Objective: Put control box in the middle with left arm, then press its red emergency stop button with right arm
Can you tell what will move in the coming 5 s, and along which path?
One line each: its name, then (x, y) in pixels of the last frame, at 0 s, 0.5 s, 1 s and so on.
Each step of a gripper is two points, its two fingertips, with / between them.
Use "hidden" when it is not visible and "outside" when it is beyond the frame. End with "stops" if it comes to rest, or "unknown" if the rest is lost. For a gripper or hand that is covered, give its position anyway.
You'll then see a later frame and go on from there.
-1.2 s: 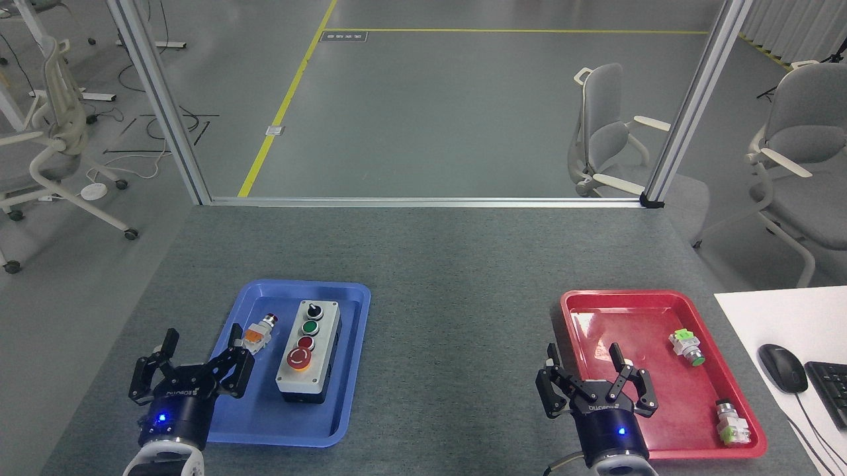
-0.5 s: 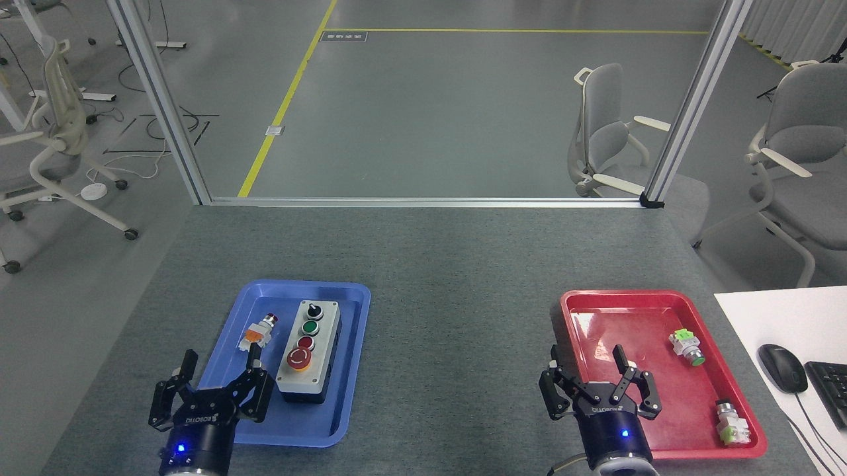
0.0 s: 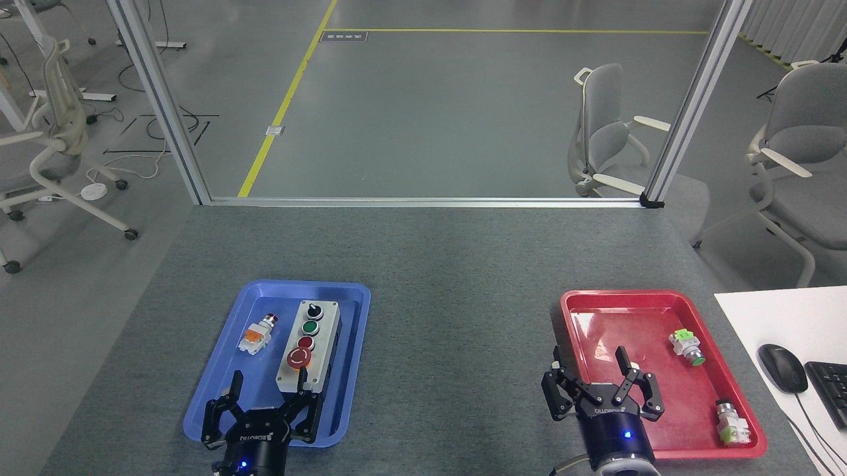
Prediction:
grey control box with buttons: (308, 350) (308, 350) (308, 350) (309, 350) (314, 345) (313, 303) (381, 303) (462, 324) (482, 349) (491, 362) (484, 368)
robot's left gripper: (238, 372)/(296, 366) (250, 371)/(305, 366) (262, 375)/(315, 371) (274, 372)/(325, 368) (307, 357)/(308, 357) (295, 309)/(295, 309) (395, 314)/(395, 314) (453, 337)/(453, 337) (478, 360)/(478, 360) (466, 364)/(495, 381) (453, 367)/(492, 390)
robot's right gripper: (613, 347)/(557, 348) (612, 347)/(556, 348) (614, 346)/(558, 347) (613, 346)/(556, 347) (613, 345)/(557, 346) (612, 344)/(555, 345) (615, 345)/(559, 346) (634, 342)/(576, 342) stops

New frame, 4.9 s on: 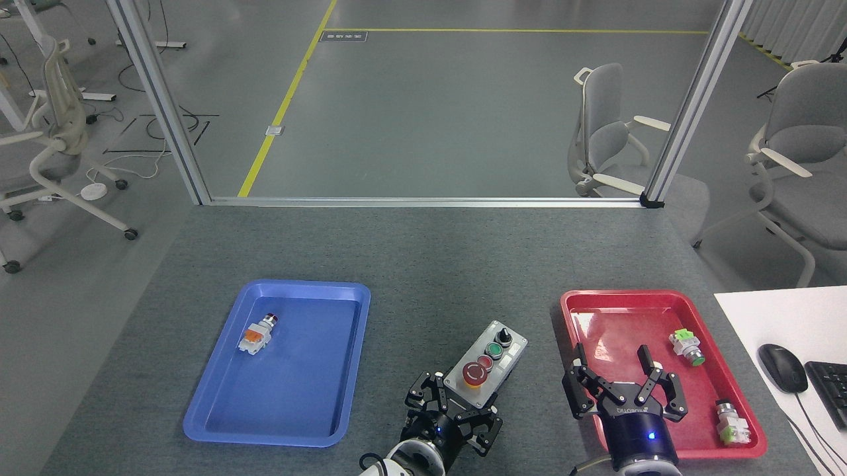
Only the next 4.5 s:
grey control box with buttons: (484, 368) (482, 370) (465, 372) stops
robot's left gripper: (456, 368)/(491, 389) (450, 367)/(495, 393) (403, 370)/(450, 394) (271, 347)/(323, 362) (140, 328)/(197, 322) (135, 317)/(193, 310) (137, 321)/(195, 314) (175, 336)/(228, 328) (199, 356)/(249, 347) (200, 356)/(250, 347)
robot's right gripper: (637, 344)/(579, 344) (634, 346)/(577, 345) (625, 349)/(570, 349) (591, 343)/(572, 344) (545, 350)/(545, 350) (486, 349)/(486, 349) (437, 363)/(437, 363) (444, 363)/(444, 363) (506, 337)/(476, 339) (613, 352)/(557, 348)

